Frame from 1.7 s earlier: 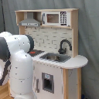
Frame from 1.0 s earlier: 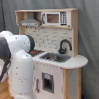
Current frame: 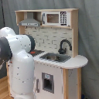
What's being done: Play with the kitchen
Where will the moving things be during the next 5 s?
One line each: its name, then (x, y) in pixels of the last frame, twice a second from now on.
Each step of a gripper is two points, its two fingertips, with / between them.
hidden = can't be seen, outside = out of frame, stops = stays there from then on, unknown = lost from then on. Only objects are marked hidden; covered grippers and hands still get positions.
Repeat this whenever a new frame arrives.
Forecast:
robot gripper: outside outside outside outside outside (8, 40)/(14, 38) (12, 40)/(18, 38) (18, 40)/(24, 39) (24, 41)/(30, 39) (29, 41)/(35, 39) (33, 42)/(39, 40)

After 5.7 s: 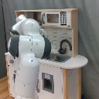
robot gripper: (39, 43)/(44, 41) (42, 46)/(48, 44) (46, 48)/(52, 46) (48, 49)/(54, 48) (47, 52)/(53, 51) (47, 55)/(52, 54) (46, 57)/(52, 56) (46, 58)/(50, 57) (47, 57)/(48, 57) (44, 52)/(45, 52) (37, 46)/(38, 46)

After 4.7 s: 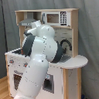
small metal pot: hidden hidden hidden (20, 44) (18, 45) (17, 46) (17, 46) (17, 46) (19, 46) (20, 46) hidden
robot gripper: (43, 50)/(44, 50) (34, 45)/(35, 45) (24, 42)/(25, 42) (18, 43)/(19, 43) (14, 45)/(15, 45) (12, 46)/(13, 46) (13, 46)/(14, 46) (13, 46)/(14, 45) (15, 46)/(16, 45) (16, 46)/(17, 45) (17, 45)/(18, 45)

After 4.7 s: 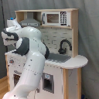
robot gripper: (16, 46)/(17, 45) (17, 45)/(19, 45) (19, 46)/(20, 46) (19, 47)/(21, 47) (18, 48)/(23, 46) (18, 46)/(23, 45) (18, 44)/(23, 43) (18, 41)/(23, 39) (18, 38)/(23, 36) (17, 36)/(21, 33) (15, 34)/(20, 31)

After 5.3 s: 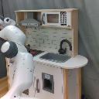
robot gripper: (15, 33)/(19, 30) (10, 34)/(14, 30) (6, 35)/(10, 31) (3, 38)/(6, 34) outside outside outside outside outside outside outside

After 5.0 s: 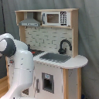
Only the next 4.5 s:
robot gripper: outside outside outside outside outside outside (12, 60)/(17, 58) (14, 60)/(19, 58) (15, 60)/(20, 58) (18, 60)/(23, 58)

